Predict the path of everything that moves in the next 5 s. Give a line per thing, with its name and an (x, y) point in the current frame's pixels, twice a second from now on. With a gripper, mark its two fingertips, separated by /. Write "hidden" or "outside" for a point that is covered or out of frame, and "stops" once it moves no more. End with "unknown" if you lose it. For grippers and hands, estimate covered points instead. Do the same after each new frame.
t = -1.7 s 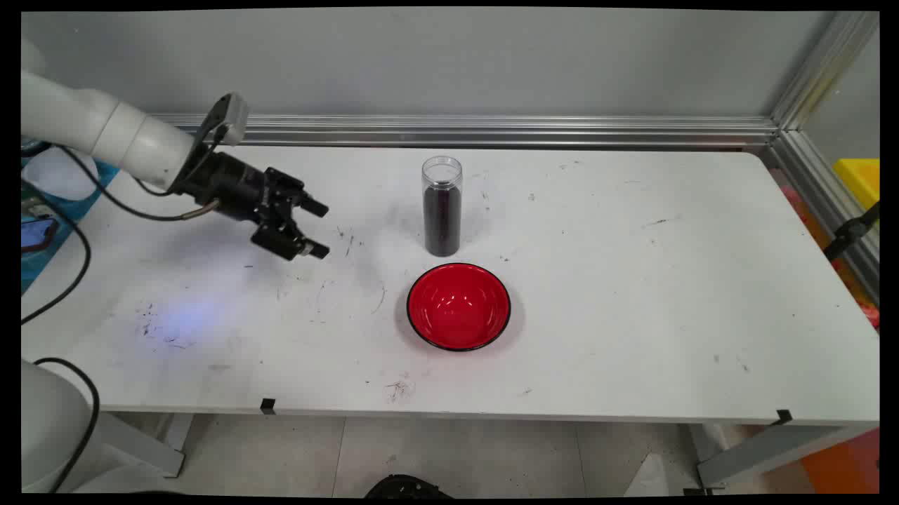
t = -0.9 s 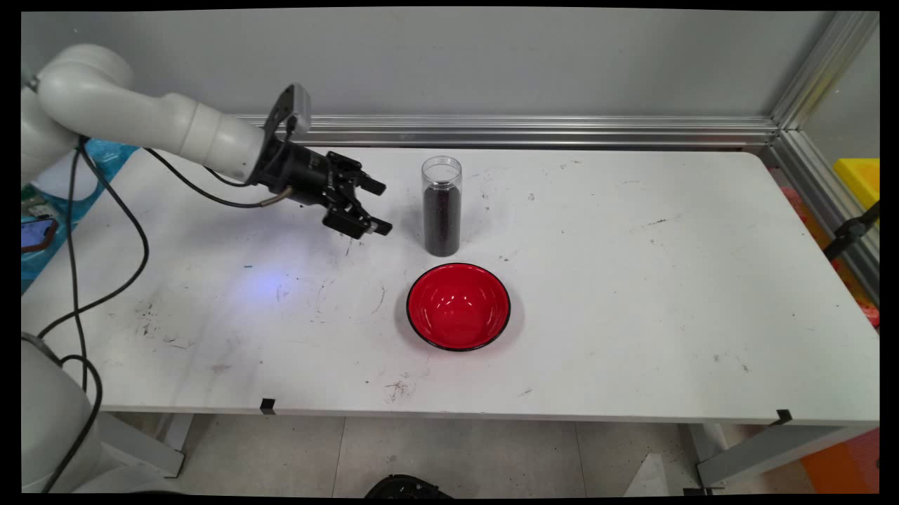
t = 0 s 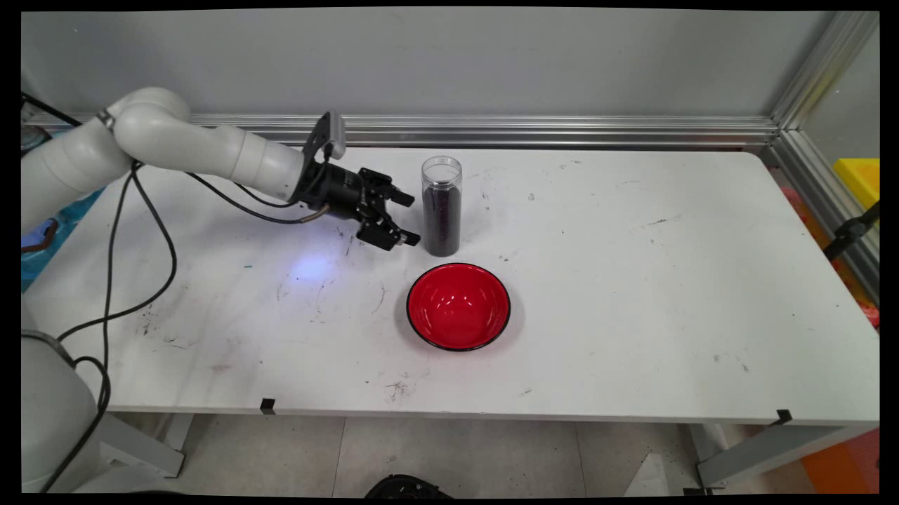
clear jar of dark grains: (442, 208) (442, 208) (442, 208) (442, 208) (444, 208) (446, 205) (447, 189) (445, 175) (442, 161) (441, 170) (445, 184)
black two-finger gripper: (419, 240)/(413, 202) (429, 245)/(425, 209) (437, 247)/(432, 211) (444, 249)/(438, 213) (450, 248)/(445, 215) (456, 244)/(451, 214) (458, 231)/(452, 199) (454, 219)/(450, 180) (451, 206)/(448, 161) (450, 208)/(452, 153) (452, 210)/(461, 154)

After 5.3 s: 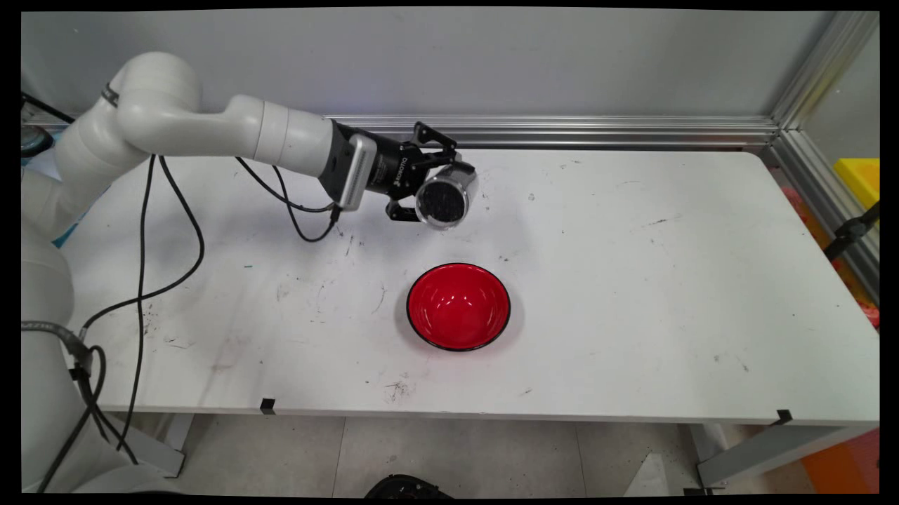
clear jar of dark grains: (448, 194) (453, 200) (459, 203) (466, 209) (475, 213) (483, 215) (488, 216) (493, 218) (495, 221) stops
black two-finger gripper: (454, 210)/(466, 157) (460, 200)/(476, 160) (466, 195)/(484, 163) (474, 195)/(491, 168) (483, 194)/(499, 173) (492, 192)/(507, 172) (500, 189)/(515, 171) (506, 189)/(522, 174) (510, 192)/(526, 180) (510, 197)/(527, 185) (503, 202)/(519, 184)

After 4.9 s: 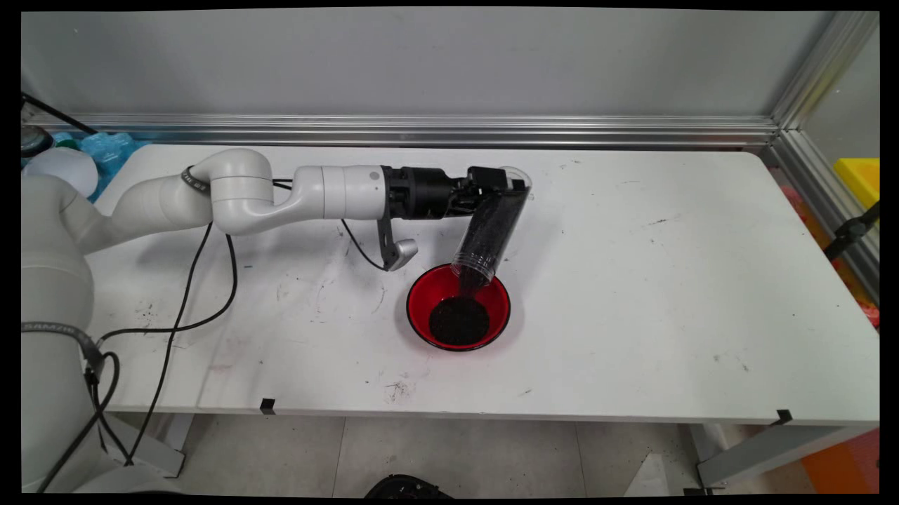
clear jar of dark grains: (493, 226) (481, 224) (472, 217) (464, 192) (455, 178) (446, 168) (444, 175) (453, 187) (459, 195) (459, 201) (458, 208)
black two-finger gripper: (507, 198)/(524, 184) (491, 213)/(506, 184) (478, 227)/(493, 185) (469, 220)/(476, 171) (459, 216)/(461, 170) (449, 215)/(448, 173) (448, 225)/(446, 187) (459, 232)/(456, 198) (466, 236)/(462, 203) (466, 240)/(462, 208) (464, 246)/(461, 213)

